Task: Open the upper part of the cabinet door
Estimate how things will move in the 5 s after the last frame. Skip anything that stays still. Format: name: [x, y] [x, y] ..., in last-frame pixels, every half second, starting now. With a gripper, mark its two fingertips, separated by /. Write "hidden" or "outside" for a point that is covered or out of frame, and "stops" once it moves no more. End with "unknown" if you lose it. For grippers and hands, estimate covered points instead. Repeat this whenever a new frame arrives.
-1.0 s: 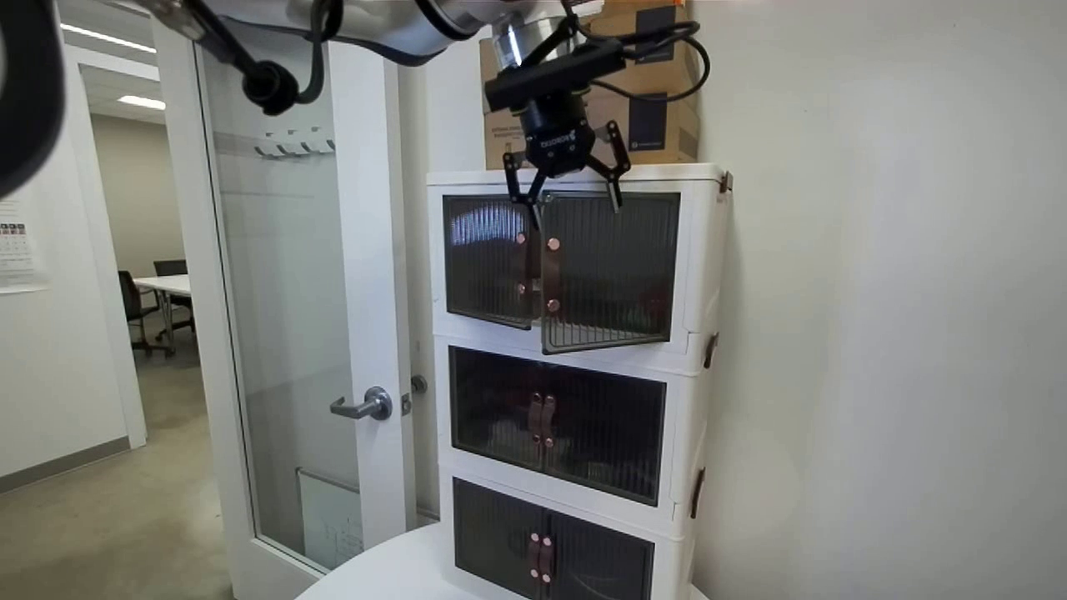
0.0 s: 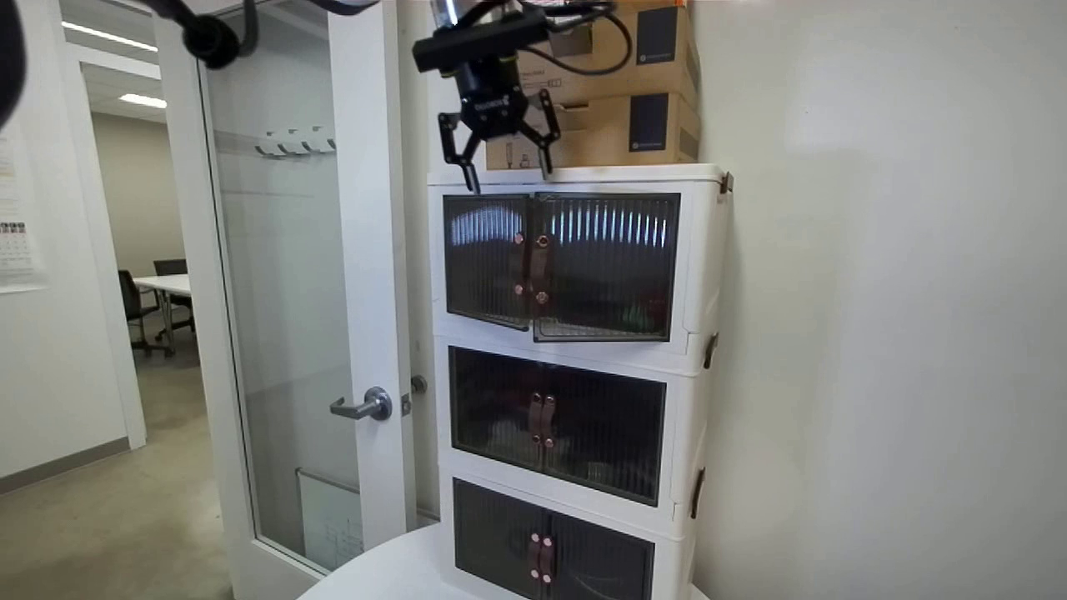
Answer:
ribbed translucent cabinet door: [485, 258] [485, 258] [487, 258] [487, 258] [485, 258] [474, 260] [460, 263] [421, 261] [405, 260] stops
gripper: [549, 183]/[485, 198] [513, 118]/[455, 145] [534, 140]/[479, 172] [556, 171]/[503, 202] [549, 209]/[495, 234] [521, 229]/[469, 248] [486, 231]/[431, 246] [436, 212]/[381, 226] [423, 201]/[368, 215] [425, 142]/[370, 156] [457, 54]/[403, 70]

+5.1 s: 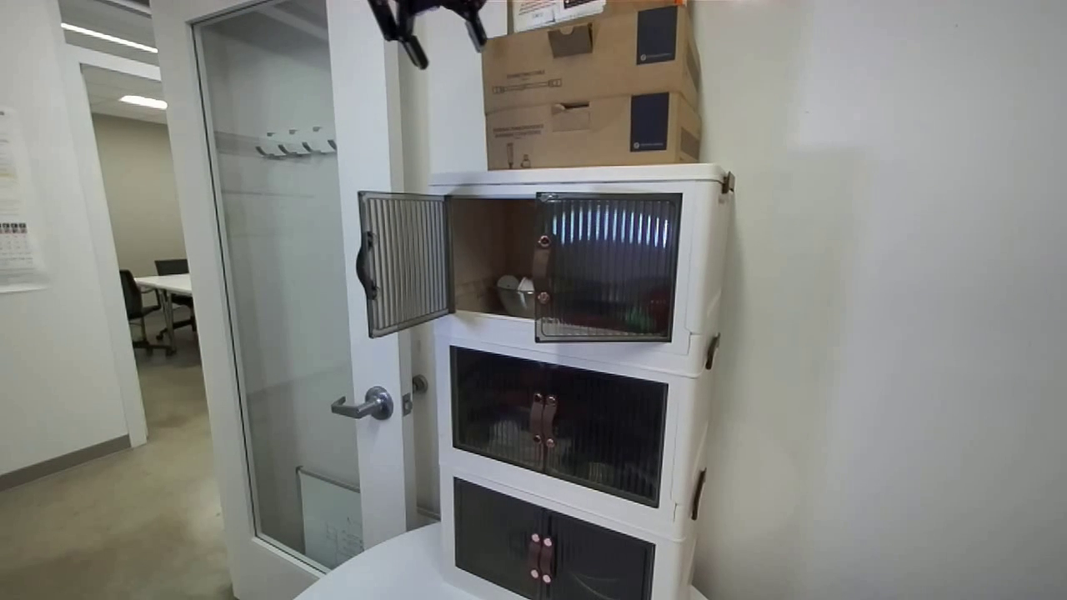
ribbed translucent cabinet door: [607, 267] [605, 267] [605, 267] [607, 268] [643, 275] [684, 283] stops
gripper: [484, 50]/[431, 68] [585, 79]/[536, 96] [612, 165]/[577, 172] [611, 215]/[585, 216] [684, 231]/[653, 231] [737, 240]/[693, 231] [720, 111]/[672, 120] outside [526, 114]/[480, 132] [534, 179]/[482, 196] [556, 183]/[509, 197]

